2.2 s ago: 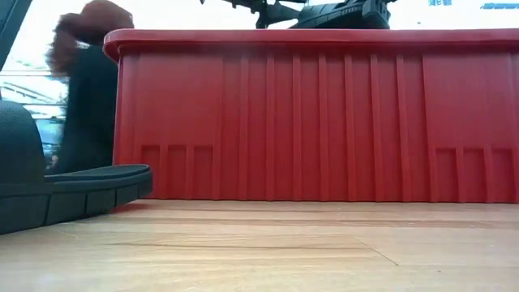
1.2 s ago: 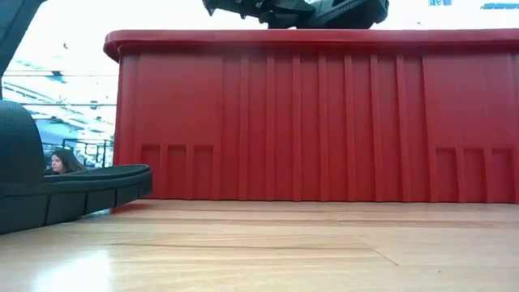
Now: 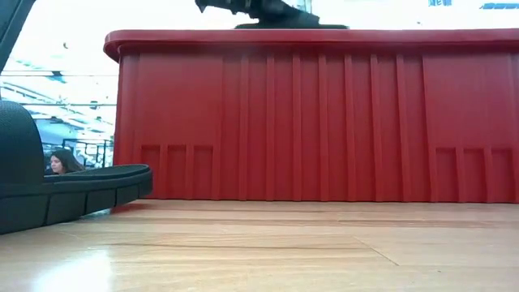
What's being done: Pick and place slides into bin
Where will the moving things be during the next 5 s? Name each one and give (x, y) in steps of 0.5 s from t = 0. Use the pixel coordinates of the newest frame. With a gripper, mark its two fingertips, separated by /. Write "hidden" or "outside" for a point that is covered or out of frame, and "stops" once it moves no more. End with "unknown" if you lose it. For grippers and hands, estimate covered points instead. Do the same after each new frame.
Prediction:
black slide sandal: (292, 29) (278, 20) (265, 11) (251, 2) (250, 4) (259, 10) (278, 11) (279, 23) (285, 28) (315, 15) (345, 17)
robot's left gripper: (298, 7)/(298, 7) (289, 3)/(289, 3) outside outside outside outside outside (291, 16)/(291, 16) (291, 11)/(291, 11) outside outside

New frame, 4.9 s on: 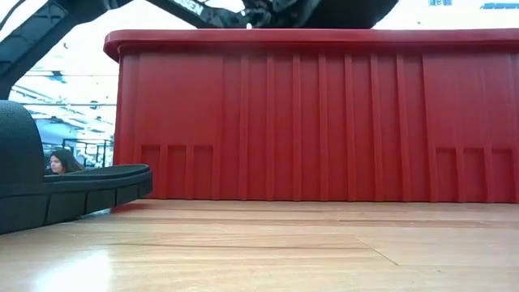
black slide sandal: (344, 16) (350, 19) (356, 21) (349, 23) (334, 22) (329, 21) (330, 22) (332, 22) hidden hidden hidden
robot's left gripper: outside (314, 1)/(314, 1) (316, 8)/(316, 8) (308, 19)/(308, 19) outside (296, 6)/(296, 6) outside (309, 6)/(307, 3) (297, 12)/(292, 4) outside outside
robot's right gripper: outside outside outside outside (342, 4)/(343, 8) (328, 14)/(328, 9) (314, 28)/(313, 24) (326, 31)/(326, 30) (367, 33)/(367, 33) (385, 71)/(385, 71) (399, 107)/(399, 107)

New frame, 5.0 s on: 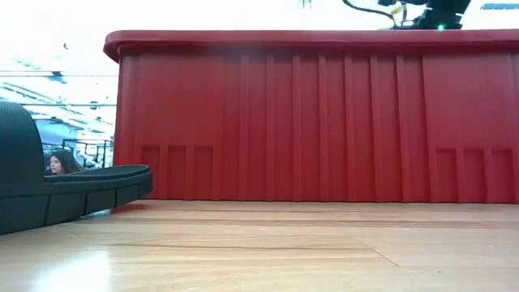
red plastic bin: (319, 115) (319, 115) (319, 115) (319, 115) (319, 115) (319, 115) (320, 115) (323, 116) (325, 116) (327, 116) (332, 116)
robot's right gripper: (399, 107)/(399, 107) (414, 130)/(411, 128) (406, 113)/(404, 114) (407, 75)/(404, 83) (395, 96)/(388, 109) (411, 111)/(404, 127) (432, 139)/(428, 146) (430, 136)/(430, 136) (421, 140)/(421, 140) (419, 138)/(418, 143) (418, 129)/(414, 134)

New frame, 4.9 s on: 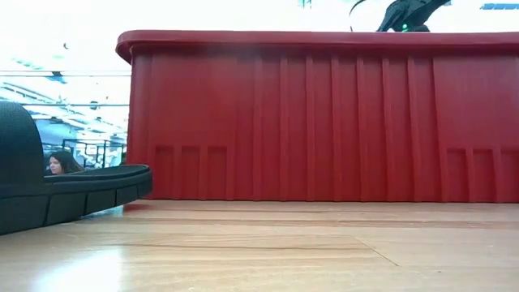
robot's left gripper: outside outside outside outside outside outside outside outside (12, 152)/outside outside outside
robot's right gripper: (419, 132)/(415, 137) (405, 116)/(404, 120) outside outside outside outside outside outside outside outside outside

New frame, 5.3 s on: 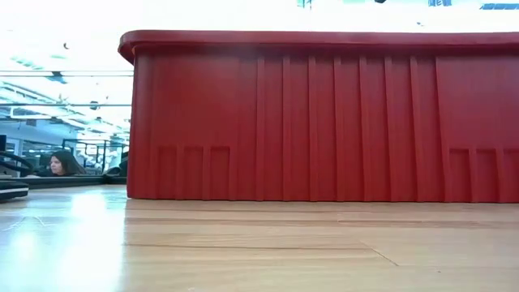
robot's left gripper: outside outside outside (312, 19)/(312, 19) (302, 37)/(302, 37) (289, 44)/(288, 43) (288, 42)/(288, 41) (287, 42)/(287, 42) (288, 46)/(288, 46) (288, 54)/(288, 54) (288, 52)/(288, 52)
robot's right gripper: outside outside outside (359, 6)/(359, 6) (343, 24)/(343, 25) (318, 39)/(311, 46) (306, 48)/(300, 53) (298, 57)/(292, 61) (296, 41)/(289, 45) (304, 51)/(296, 55) (300, 57)/(294, 59)

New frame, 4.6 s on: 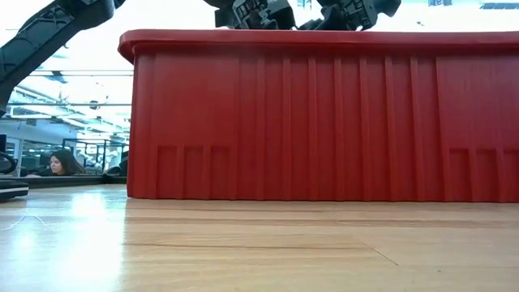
robot's left gripper: (288, 53)/(288, 53) (285, 53)/(285, 52) (282, 52)/(282, 52) (280, 57)/(280, 57) (286, 58)/(285, 58) (289, 37)/(289, 37) (296, 23)/(296, 23) (301, 16)/(301, 16) (296, 32)/(297, 27) outside outside
robot's right gripper: (302, 52)/(295, 55) (300, 59)/(294, 61) (307, 58)/(298, 61) (301, 49)/(291, 56) (298, 57)/(289, 61) (313, 35)/(314, 31) (311, 42)/(314, 35) (309, 52)/(310, 46) (315, 50)/(315, 50) (356, 67)/(356, 67) (364, 90)/(364, 90)

